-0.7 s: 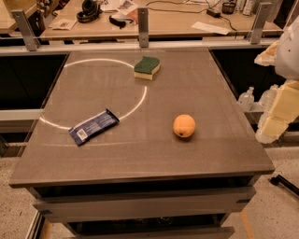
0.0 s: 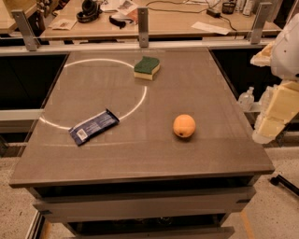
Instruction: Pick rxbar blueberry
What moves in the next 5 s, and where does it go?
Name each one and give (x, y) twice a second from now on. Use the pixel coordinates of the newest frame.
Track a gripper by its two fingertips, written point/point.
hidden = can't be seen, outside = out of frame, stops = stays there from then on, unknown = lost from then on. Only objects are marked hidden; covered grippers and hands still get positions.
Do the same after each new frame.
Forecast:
robot gripper: (260, 141)/(252, 62) (235, 149)/(221, 72) (210, 157)/(190, 83) (187, 161)/(161, 88) (170, 156)/(142, 82) (164, 154)/(137, 81) (147, 149)/(120, 81) (131, 145)/(99, 86) (120, 143)/(84, 91) (113, 142)/(74, 96) (109, 143)/(74, 104)

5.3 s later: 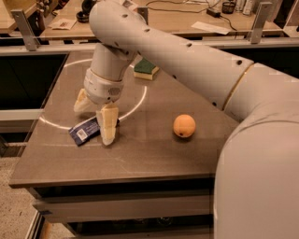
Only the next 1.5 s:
robot gripper: (107, 143)/(76, 111) (104, 141)/(81, 118) (97, 134)/(86, 121) (98, 134)/(87, 121)

